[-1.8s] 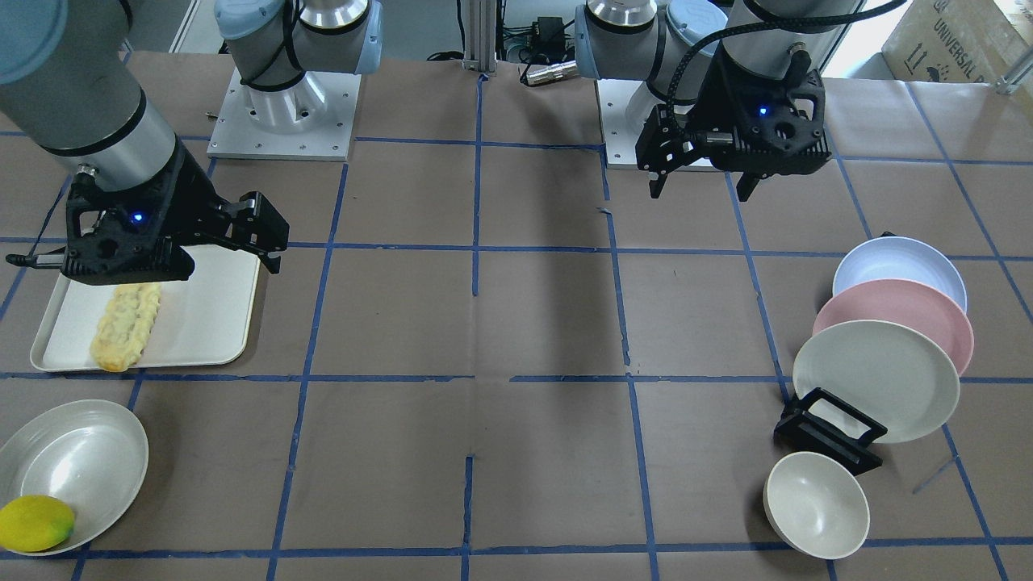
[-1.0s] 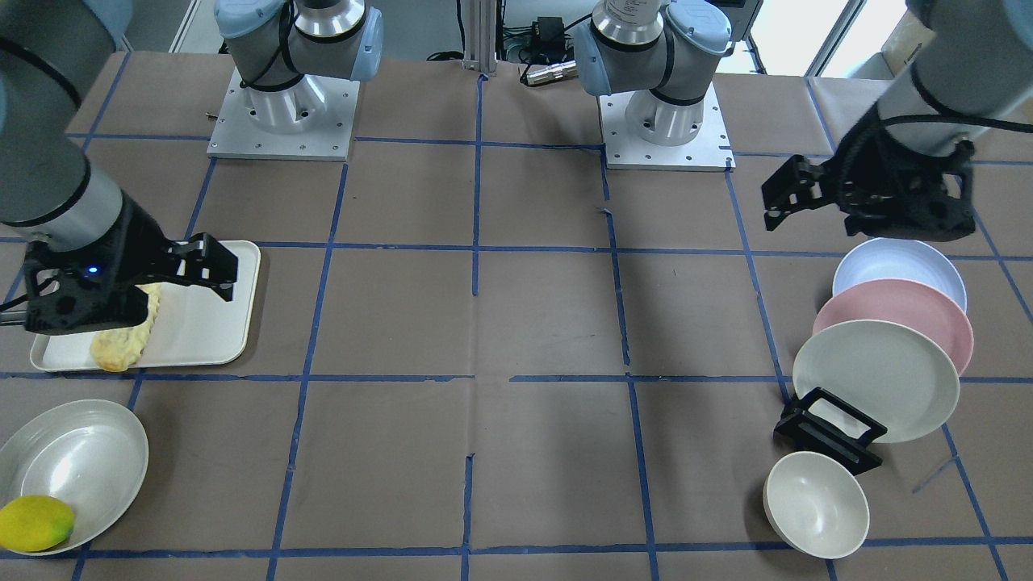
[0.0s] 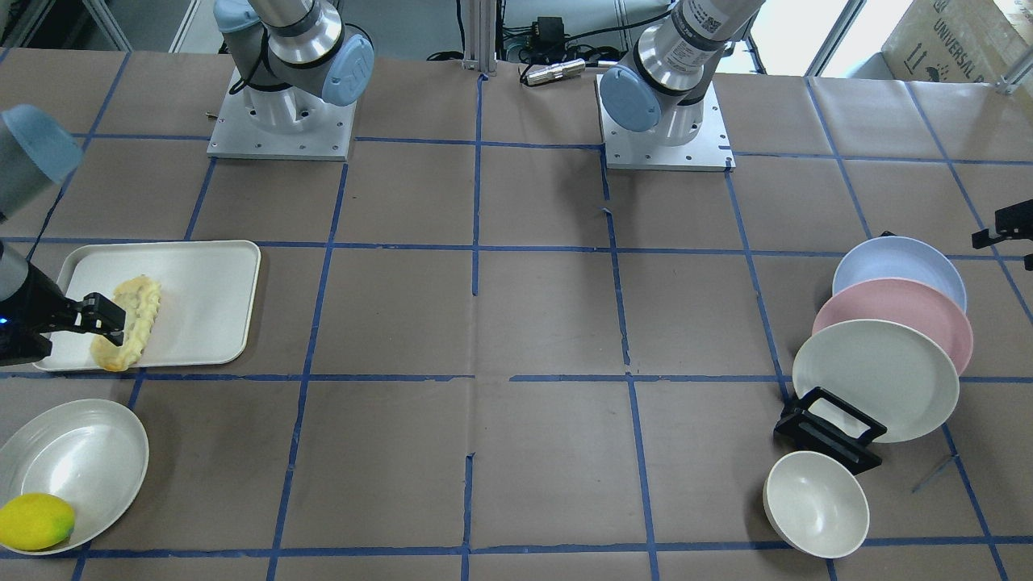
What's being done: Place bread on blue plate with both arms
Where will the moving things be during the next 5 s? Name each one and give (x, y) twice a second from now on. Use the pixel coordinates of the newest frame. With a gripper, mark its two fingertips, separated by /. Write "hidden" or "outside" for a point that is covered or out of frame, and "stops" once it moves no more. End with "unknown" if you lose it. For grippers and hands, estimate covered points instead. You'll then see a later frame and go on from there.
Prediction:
long yellow bread: (126, 323) (124, 323) (118, 316) (104, 296) (90, 277) (102, 263) (160, 258) (182, 258) (186, 259) stops
blue plate: (899, 286) (899, 286) (899, 285) (899, 285) (899, 284) (903, 279) (915, 265) (908, 235) (881, 213) (854, 190) (730, 237)
robot's left gripper: (1020, 262)/(972, 243) (1022, 310)/(983, 286) (991, 328)/(957, 305) (956, 327)/(927, 305) (941, 322)/(922, 308) (945, 316)/(942, 314) (964, 295)/(960, 292) (972, 248)/(969, 245) (958, 198)/(954, 195) (911, 213)/(906, 210) (761, 246)/(756, 242)
robot's right gripper: (116, 340)/(50, 349) (152, 330)/(92, 333) (143, 322)/(96, 322) (126, 300)/(115, 299) (86, 272)/(78, 271) (106, 269)/(95, 268) (170, 262)/(159, 261) (200, 262)/(189, 261) stops

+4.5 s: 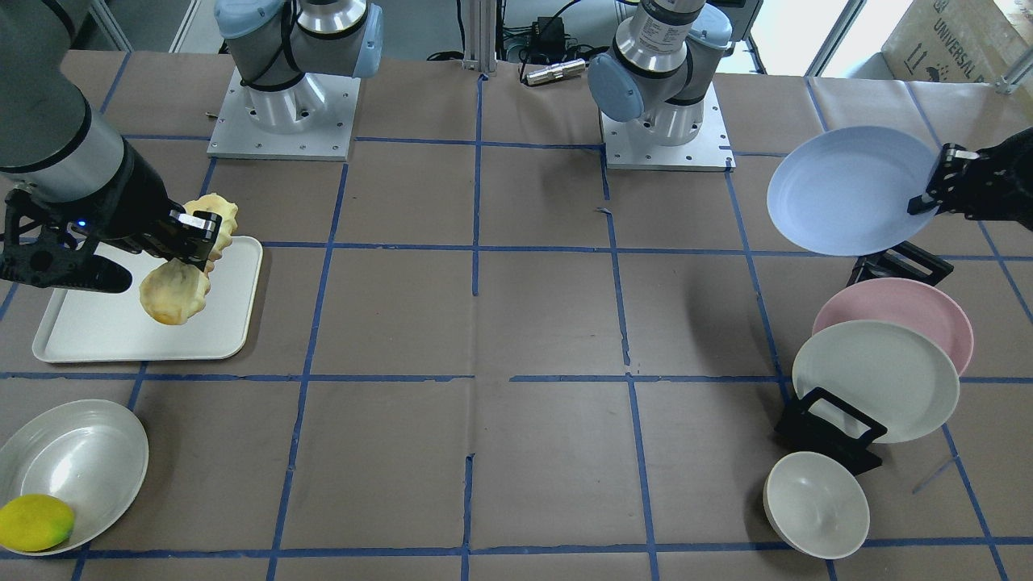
long yellow bread: (189, 260) (191, 260) (193, 261) (195, 261) (246, 272) (304, 299) (377, 353) (450, 407) (474, 414) stops
blue plate: (854, 190) (730, 237) (606, 283) (483, 329) (474, 358) (468, 376) stops
robot's left gripper: (911, 213)/(906, 210) (761, 246)/(756, 242) (612, 279)/(606, 277) (539, 340)/(533, 338) (538, 373)/(517, 369) (649, 315)/(584, 303) (736, 216)/(660, 206) (739, 198)/(661, 189) (749, 196)/(670, 192) (768, 196)/(688, 195) (769, 201)/(688, 198)
robot's right gripper: (202, 264)/(191, 263) (205, 265)/(194, 264) (207, 265)/(196, 264) (209, 265)/(198, 264) (218, 263)/(207, 262) (343, 303)/(334, 301) (432, 356)/(420, 353) (475, 398)/(439, 392) (468, 400)/(404, 392) (394, 391)/(319, 392) (300, 363)/(215, 368)

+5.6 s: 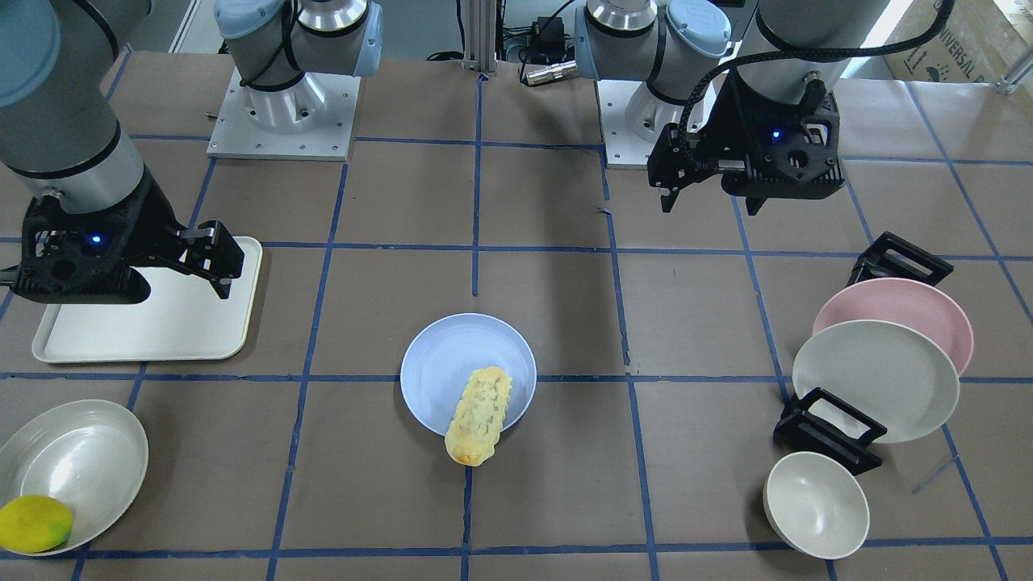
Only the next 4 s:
robot's right gripper: (226, 293)/(139, 292) (210, 274)/(124, 273) (193, 257)/(105, 255) (189, 259)/(99, 256) (192, 259)/(104, 256) (196, 260)/(108, 258) (197, 260)/(109, 258) (199, 260)/(112, 259) (205, 261)/(119, 259)

